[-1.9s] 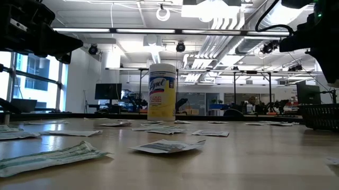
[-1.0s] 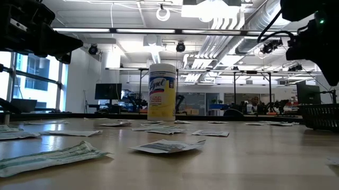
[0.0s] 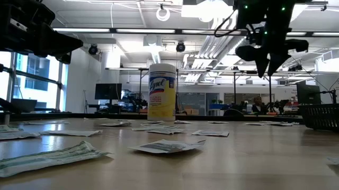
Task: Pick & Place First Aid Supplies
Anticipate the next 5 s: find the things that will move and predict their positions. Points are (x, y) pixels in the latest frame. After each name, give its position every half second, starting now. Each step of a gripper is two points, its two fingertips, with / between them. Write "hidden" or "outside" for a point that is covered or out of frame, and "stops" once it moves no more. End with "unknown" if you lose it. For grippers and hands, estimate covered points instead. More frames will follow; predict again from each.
small white bandage packet: (286, 123) (286, 123) (284, 123) (280, 123) (260, 123) (255, 123) (259, 123) (255, 120) (272, 98) (314, 89) hidden
robot's right gripper: (260, 77)/(267, 76) (255, 73)/(262, 71) (263, 108)/(277, 107) (268, 124)/(280, 124) (243, 120)/(254, 122) (257, 116)/(267, 117) (262, 124)/(268, 124) (265, 124)/(265, 124) (260, 102)/(260, 102) (313, 79)/(313, 79) (338, 98)/(338, 98)

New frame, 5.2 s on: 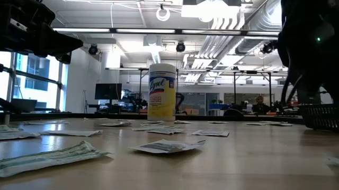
robot's right gripper: outside outside outside outside outside outside outside outside outside outside (302, 86)/(296, 83)

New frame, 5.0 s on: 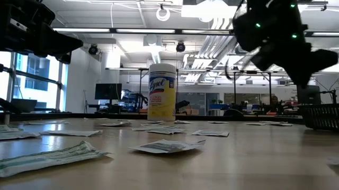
small white bandage packet: (273, 122) (273, 122) (273, 122) (272, 122) (265, 120) (254, 121) (252, 122) (251, 123) (249, 121) (258, 96) (304, 88)
robot's right gripper: (302, 86)/(296, 83) (264, 101)/(270, 99) (270, 112)/(277, 112) (277, 113)/(283, 113) (276, 124)/(282, 124) (255, 118)/(260, 119) (255, 119)/(263, 120) (259, 123)/(263, 123) (258, 121)/(258, 121) (249, 86)/(249, 86) (300, 81)/(300, 81)

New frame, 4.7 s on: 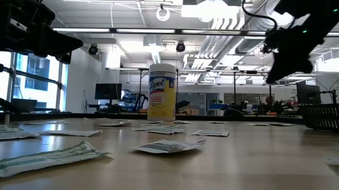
small white bandage packet: (266, 83) (330, 92) hidden hidden hidden hidden hidden hidden hidden hidden hidden
long green-printed bandage packet: (156, 128) (156, 128) (156, 128) (156, 128) (156, 128) (156, 128) (156, 128) (157, 128) (171, 125) (184, 122) (183, 127)
robot's right gripper: (268, 83)/(268, 83) (325, 95)/(325, 95) (333, 114)/(332, 112) (312, 78)/(312, 77) (198, 52)/(200, 56) (165, 105)/(172, 107) (167, 124)/(175, 126) (173, 128)/(177, 129) (176, 127)/(176, 127) (203, 114)/(203, 114) (201, 122)/(209, 123)

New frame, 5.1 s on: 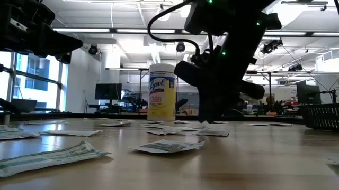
long green-printed bandage packet: (183, 128) (189, 129) (192, 129) (204, 126) (264, 97) (316, 69) hidden hidden hidden hidden hidden
robot's right gripper: (201, 121)/(208, 122) (201, 130)/(207, 130) (197, 128)/(201, 127) (204, 127)/(204, 127) (272, 85)/(272, 85) (324, 83)/(324, 83) (331, 95)/(327, 94) (240, 51)/(239, 52) (210, 49)/(211, 49) (201, 62)/(203, 63) (197, 59)/(198, 59)

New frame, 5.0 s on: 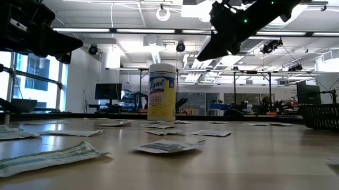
robot's right gripper: (197, 59)/(198, 59) (204, 58)/(204, 59) (202, 60)/(203, 61) (199, 55)/(200, 56) (212, 59)/(212, 60) (210, 104)/(214, 103) (210, 118)/(214, 117) (213, 125)/(216, 124) (214, 125)/(215, 125) (211, 114)/(211, 114) (217, 117)/(218, 116)

